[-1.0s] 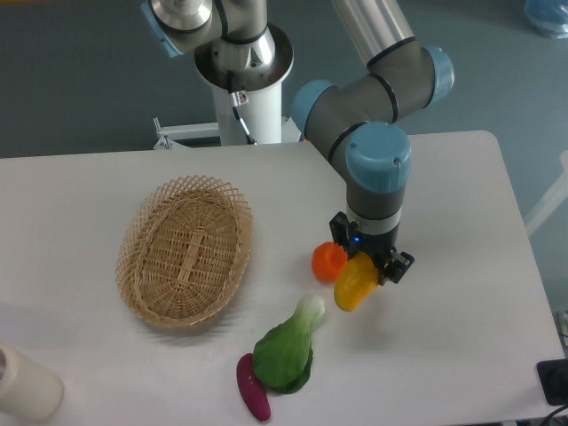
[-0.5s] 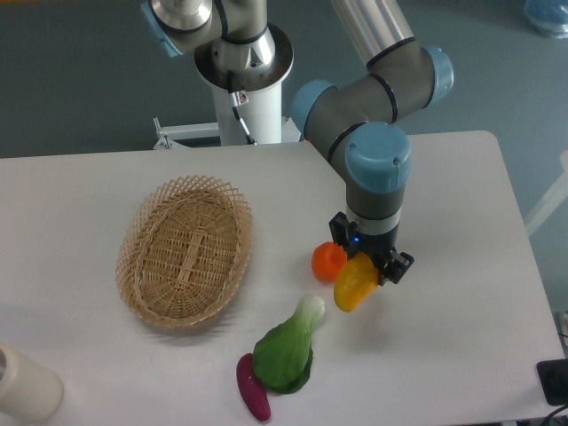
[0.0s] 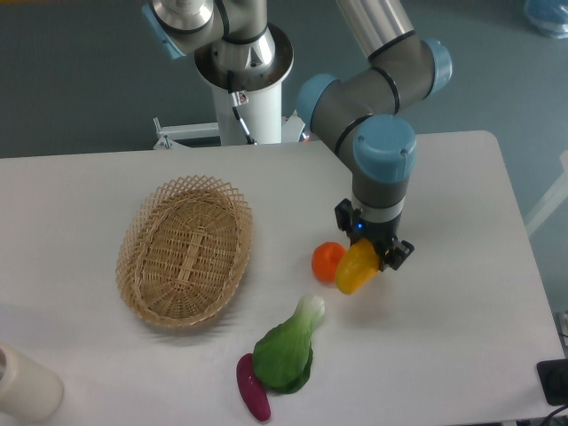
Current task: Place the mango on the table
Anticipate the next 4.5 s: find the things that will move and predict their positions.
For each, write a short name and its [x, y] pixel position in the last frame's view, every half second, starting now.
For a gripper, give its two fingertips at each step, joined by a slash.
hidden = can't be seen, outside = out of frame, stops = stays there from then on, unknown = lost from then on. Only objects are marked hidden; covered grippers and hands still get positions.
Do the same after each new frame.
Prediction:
yellow mango: [359, 264] [352, 227] [334, 201] [321, 195] stops
gripper: [379, 262]/[360, 249] [372, 230]/[360, 214] [346, 204]/[338, 188] [330, 198]/[322, 182] [329, 203]/[320, 183] [335, 208]/[318, 175] [367, 213]/[347, 178] [401, 250]/[374, 214] [425, 282]/[387, 248] [432, 301]/[390, 270]

